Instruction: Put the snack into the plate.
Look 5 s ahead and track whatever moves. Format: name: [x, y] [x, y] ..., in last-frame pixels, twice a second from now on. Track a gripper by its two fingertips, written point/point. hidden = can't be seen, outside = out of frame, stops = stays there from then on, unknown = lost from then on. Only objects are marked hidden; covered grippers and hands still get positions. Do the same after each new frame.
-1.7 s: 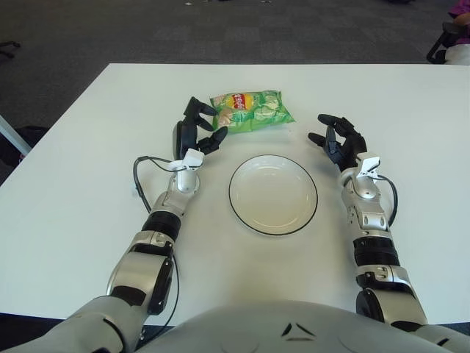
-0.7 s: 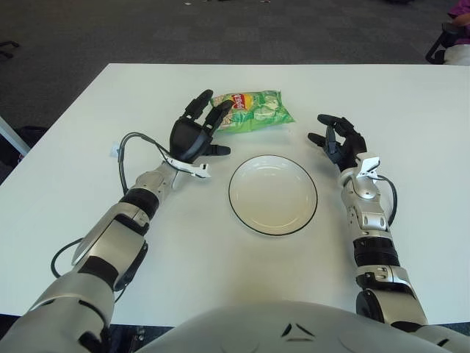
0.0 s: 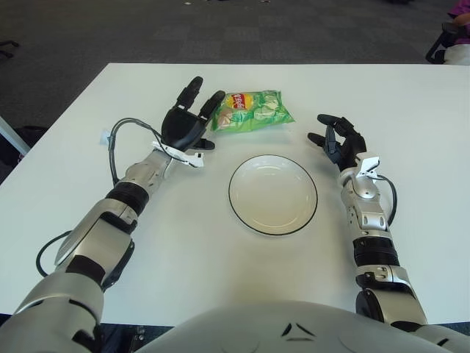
left gripper: [214, 146]/[222, 93] [214, 145]/[222, 90] [214, 143]/[222, 87] [215, 141]/[224, 84] [219, 138]/[233, 82] [222, 140]/[238, 86] [221, 143]/[236, 91] [218, 141]/[230, 89] [215, 140]/[225, 88] [219, 139]/[228, 88] [227, 141]/[237, 91]

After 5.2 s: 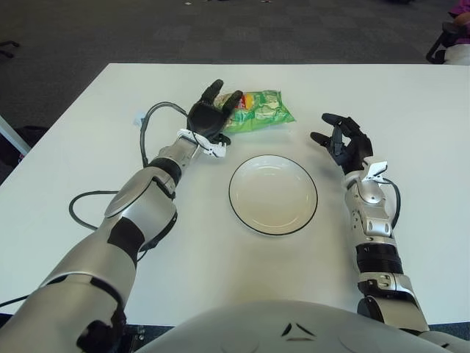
green chip bag: [250, 111] [250, 111] [250, 111] [248, 109] [250, 109] [250, 111] [251, 123] [252, 130] stops
left gripper: [230, 142]/[240, 92] [233, 144]/[242, 101] [237, 145]/[241, 110] [237, 144]/[239, 113] [234, 146]/[242, 111] [232, 147]/[242, 113] [224, 159]/[242, 123] [222, 166]/[244, 132] [223, 165]/[244, 132] [224, 162]/[244, 130] [226, 160]/[244, 128]

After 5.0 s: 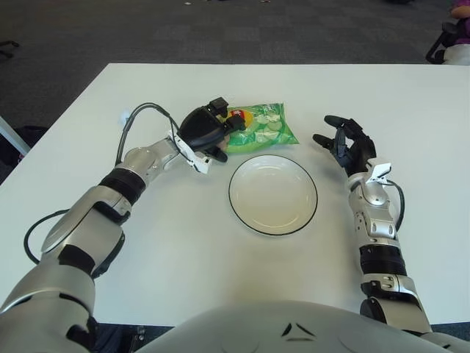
left gripper: [226, 160]/[244, 128] [235, 153]/[245, 121] [239, 148]/[244, 118] [237, 144]/[239, 115] [237, 137]/[237, 108] [237, 133]/[236, 105] [238, 128]/[236, 99] [235, 123]/[234, 90] [221, 122]/[220, 75] [209, 126]/[212, 72] [195, 126]/[213, 77]

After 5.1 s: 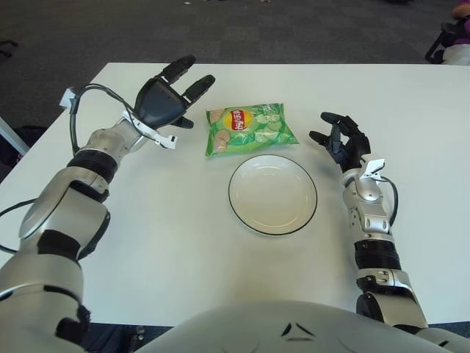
left gripper: [192, 125]/[214, 78] [193, 131]/[220, 89] [195, 133]/[224, 94] [202, 137]/[231, 100] [207, 141]/[234, 105] [214, 147]/[240, 111] [217, 150]/[241, 115] [219, 151]/[243, 116] [220, 151]/[244, 116] [221, 150]/[242, 116] [225, 151]/[242, 121]

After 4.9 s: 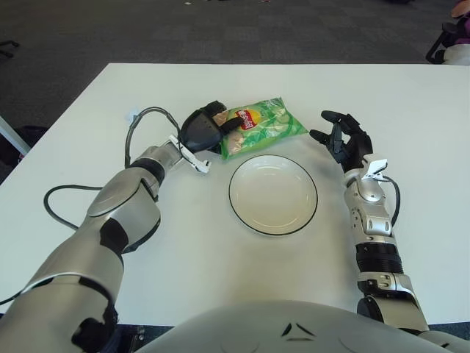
green chip bag: [258, 127] [258, 126] [258, 126] [258, 126] [255, 125] [254, 124] [255, 122] [257, 113] [255, 115] [261, 135] [261, 156]
left gripper: [225, 151]/[242, 121] [226, 151]/[240, 124] [226, 153]/[241, 124] [226, 154]/[240, 125] [226, 153]/[236, 126] [225, 144]/[232, 120] [223, 134]/[229, 113] [223, 123]/[228, 104] [221, 126]/[225, 107] [221, 138]/[228, 121] [219, 153]/[229, 137]

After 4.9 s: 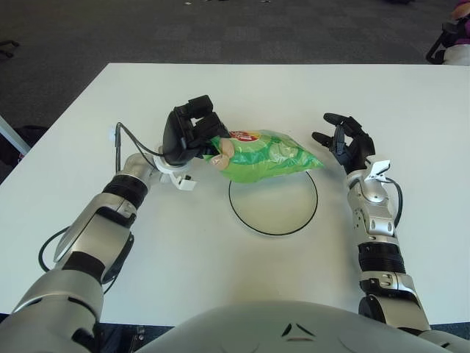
green chip bag: [259, 156] [266, 157] [272, 161] [277, 168] [276, 172] [272, 175] [267, 178] [274, 174] [269, 175] [265, 178] [265, 178]
left gripper: [218, 153]/[228, 137] [223, 154]/[233, 139] [227, 159]/[238, 143] [230, 169]/[244, 151] [230, 177]/[249, 153] [226, 180]/[256, 144] [222, 183]/[263, 135] [227, 170]/[271, 122] [221, 127]/[251, 84] [202, 108]/[216, 79] [192, 106]/[189, 85]
right gripper: [313, 135]/[325, 115] [313, 135]/[324, 115] [313, 135]/[324, 115] [312, 134]/[324, 115] [312, 134]/[324, 115] [312, 134]/[323, 115] [311, 134]/[323, 115] [311, 134]/[322, 115] [310, 134]/[322, 115] [319, 125]/[330, 107] [343, 100]/[353, 83]

